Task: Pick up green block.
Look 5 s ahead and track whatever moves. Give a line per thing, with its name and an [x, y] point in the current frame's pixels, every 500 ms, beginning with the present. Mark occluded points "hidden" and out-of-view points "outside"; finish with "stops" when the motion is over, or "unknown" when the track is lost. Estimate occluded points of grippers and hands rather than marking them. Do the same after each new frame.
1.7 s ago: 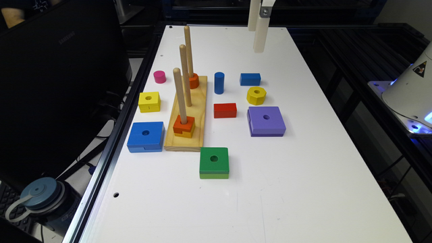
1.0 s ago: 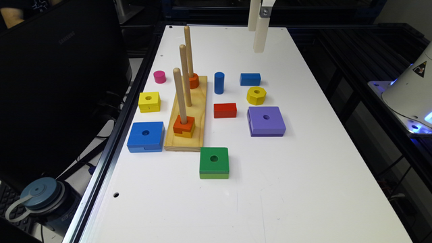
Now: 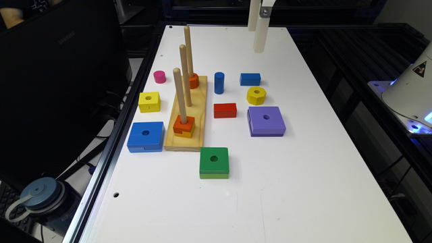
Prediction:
gripper: [262, 33] [262, 34] [249, 39] [231, 58] [220, 74] [214, 85] [214, 95] [214, 101] [214, 108] [212, 114] [215, 117]

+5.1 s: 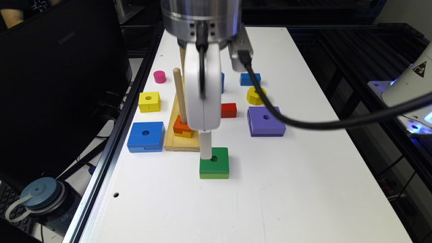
gripper: [215, 122] [215, 128] [214, 136] [215, 138] [213, 145] [213, 145] [215, 150] [215, 151] [215, 155] stops

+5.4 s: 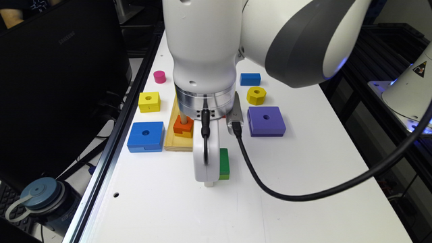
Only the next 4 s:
green square block: [215, 164] [215, 164] [214, 163] [214, 161] [214, 150] [215, 131] [216, 110] [218, 95] [219, 92]
gripper: [215, 155] [215, 155] [215, 155] [214, 150] [213, 141] [216, 124] [218, 105] [221, 87] [220, 85]

